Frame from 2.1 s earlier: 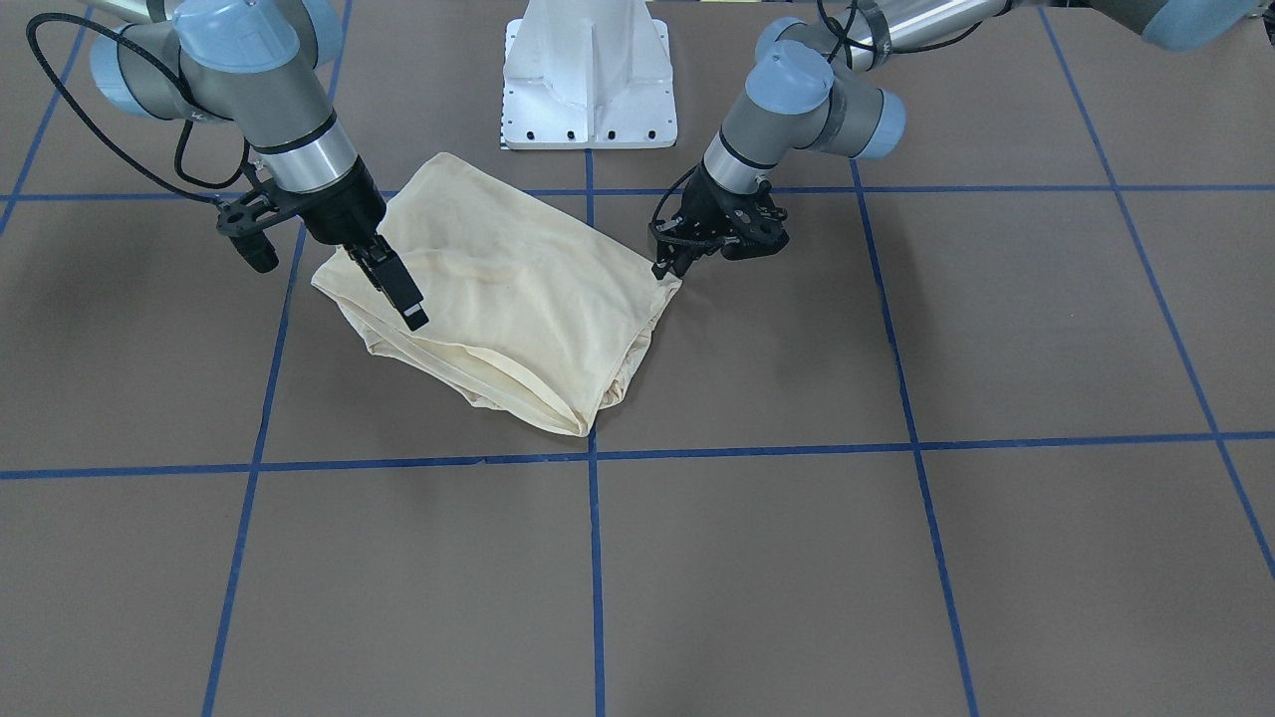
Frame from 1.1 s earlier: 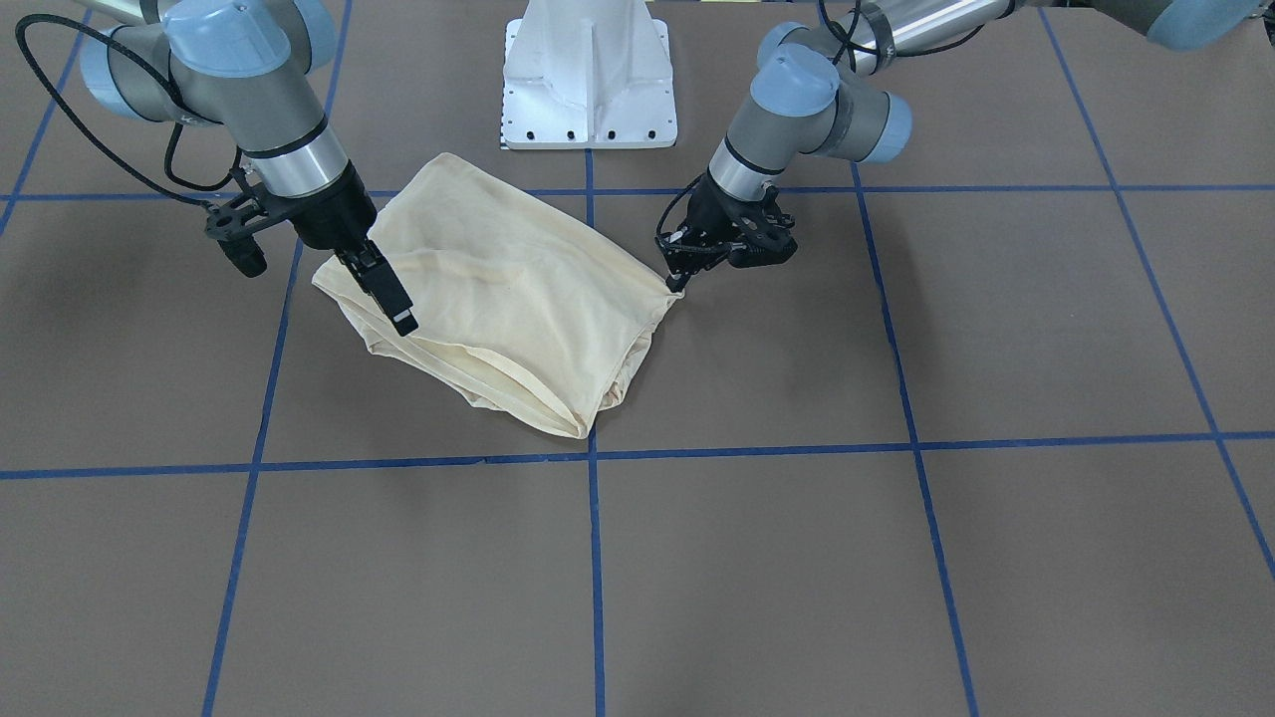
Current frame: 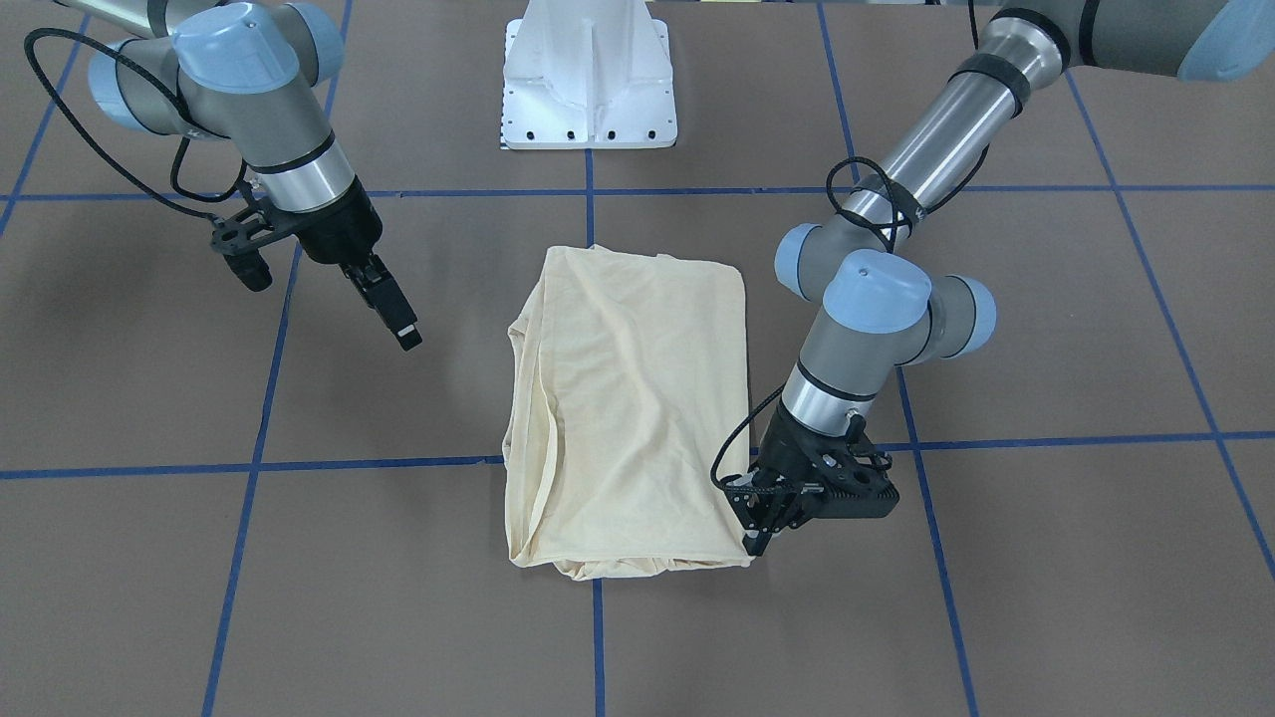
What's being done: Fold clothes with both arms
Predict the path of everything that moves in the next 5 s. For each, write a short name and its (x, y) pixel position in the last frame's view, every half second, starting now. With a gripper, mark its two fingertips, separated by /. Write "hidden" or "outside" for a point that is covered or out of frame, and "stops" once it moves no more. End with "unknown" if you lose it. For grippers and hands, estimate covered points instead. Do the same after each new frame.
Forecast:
robot's left gripper: (751, 552)/(750, 552) (817, 559)/(774, 559) (842, 540)/(791, 539) (840, 535)/(788, 533) stops
robot's right gripper: (416, 345)/(385, 307) (507, 316)/(474, 283) (554, 281)/(527, 250) (569, 297)/(545, 268) (572, 305)/(550, 278) (574, 305)/(552, 277) (562, 291)/(551, 276) (554, 285)/(553, 283) (558, 292)/(547, 278) stops

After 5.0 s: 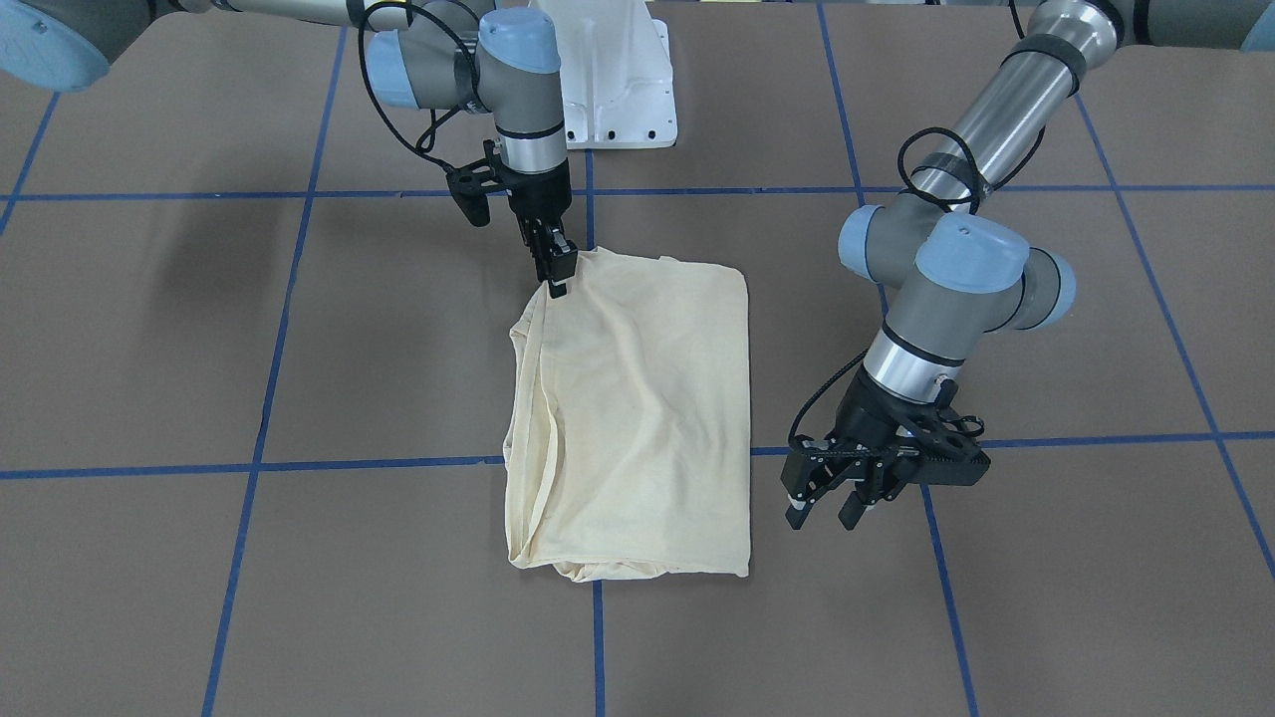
robot's left gripper: (843, 527)/(793, 526) (843, 527)/(793, 526) (842, 526)/(794, 525) (833, 474)/(791, 473) (766, 357)/(735, 358) (728, 283)/(702, 285) (714, 258)/(690, 261) (726, 253)/(707, 256) (718, 250)/(701, 252) stops
robot's right gripper: (557, 297)/(546, 282) (557, 298)/(548, 286) (560, 290)/(559, 289) (537, 278)/(536, 277) (526, 270)/(525, 269) stops

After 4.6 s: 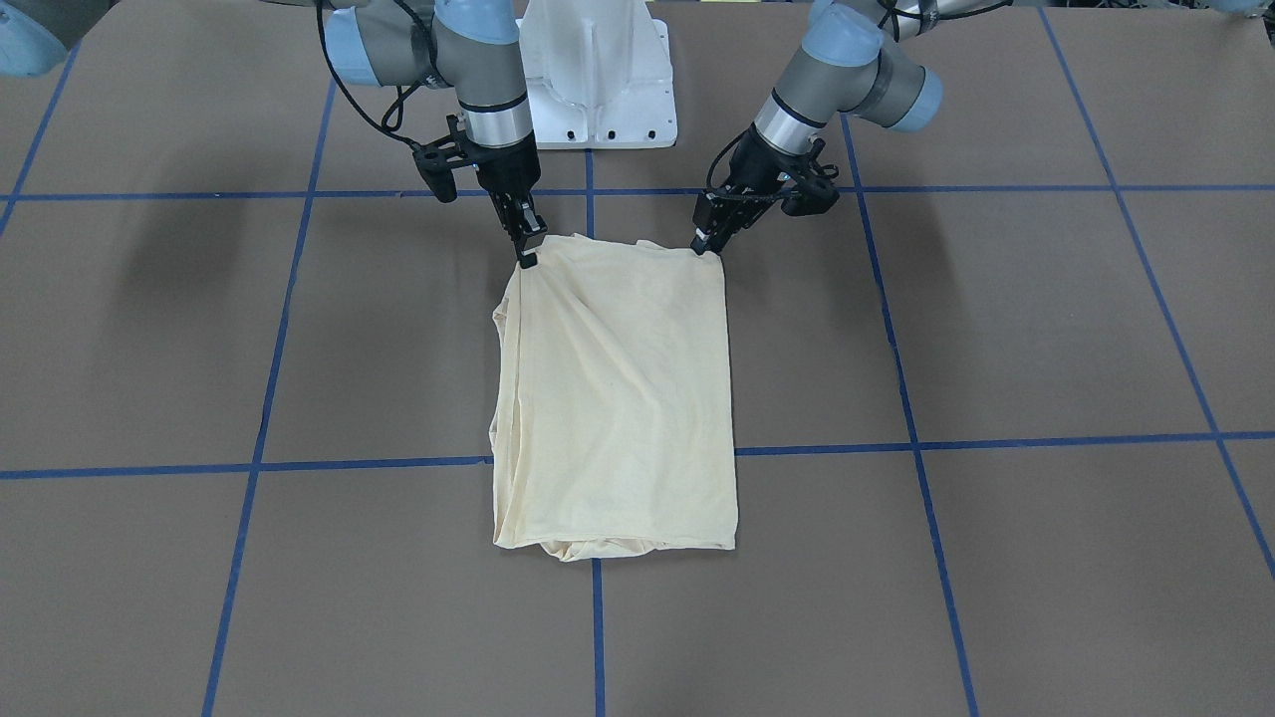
cream folded shirt: (616, 396) (616, 396) (616, 396) (616, 396) (616, 396) (616, 396) (616, 396) (614, 392) (609, 381) (611, 330) (620, 319)
robot's left gripper: (710, 254)/(693, 256) (711, 257)/(697, 259) (702, 255)/(702, 255) (703, 248)/(703, 248) (714, 251)/(701, 253) (722, 256)/(701, 260) (713, 262)/(701, 264) (706, 270)/(705, 270) (702, 251)/(701, 251) (678, 162)/(677, 162) (679, 153)/(678, 153)
robot's right gripper: (528, 267)/(527, 266) (529, 266)/(528, 266) (527, 268)/(526, 267) (526, 269)/(525, 269) (525, 270)/(525, 269) (525, 270)/(525, 269) (525, 270)/(525, 269) (526, 269)/(526, 269) (518, 257)/(518, 256) (509, 226)/(509, 225) (505, 206)/(504, 205)

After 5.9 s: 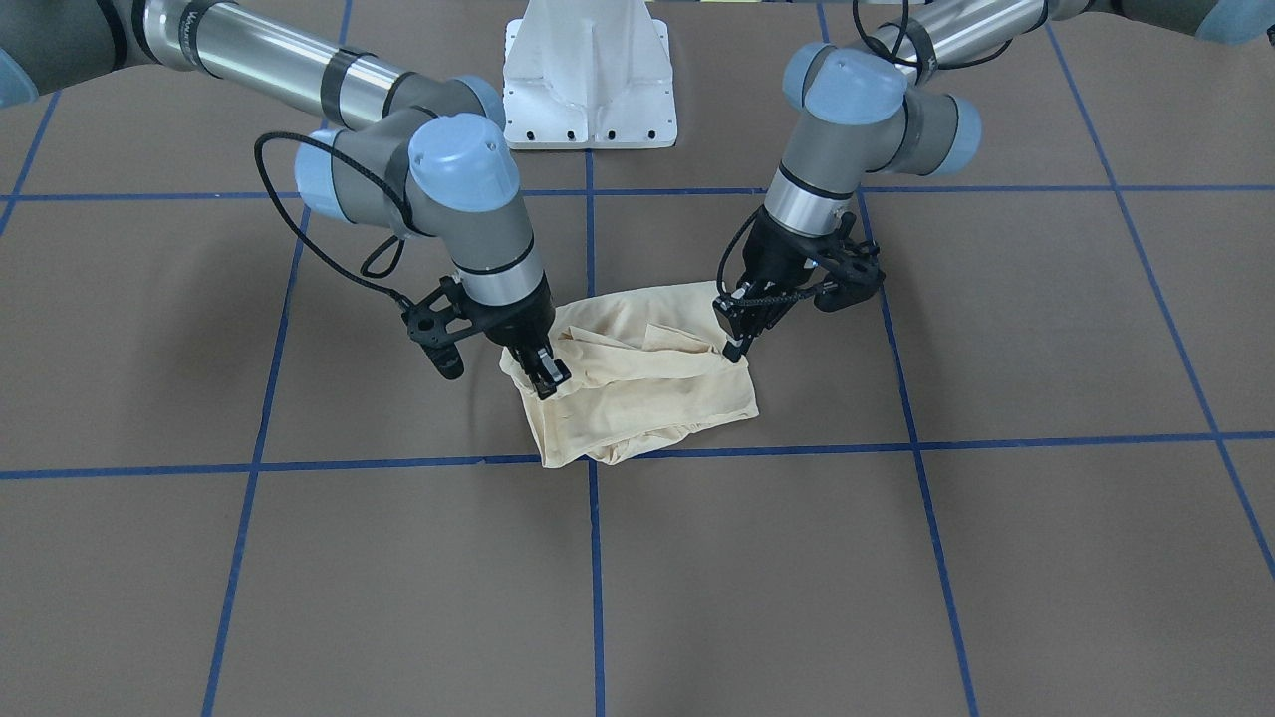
cream folded shirt: (637, 372) (641, 407) stops
robot's left gripper: (731, 360)/(730, 361) (791, 453)/(774, 459) (843, 459)/(790, 476) (936, 451)/(868, 448) (1177, 419)/(1093, 395) outside/(1261, 335) outside/(1273, 323) outside/(1257, 316) outside/(1256, 302) outside/(1267, 280) outside
robot's right gripper: (546, 394)/(545, 393) (543, 518)/(528, 501) (510, 582)/(458, 530) (306, 590)/(238, 551) outside outside outside outside outside outside outside

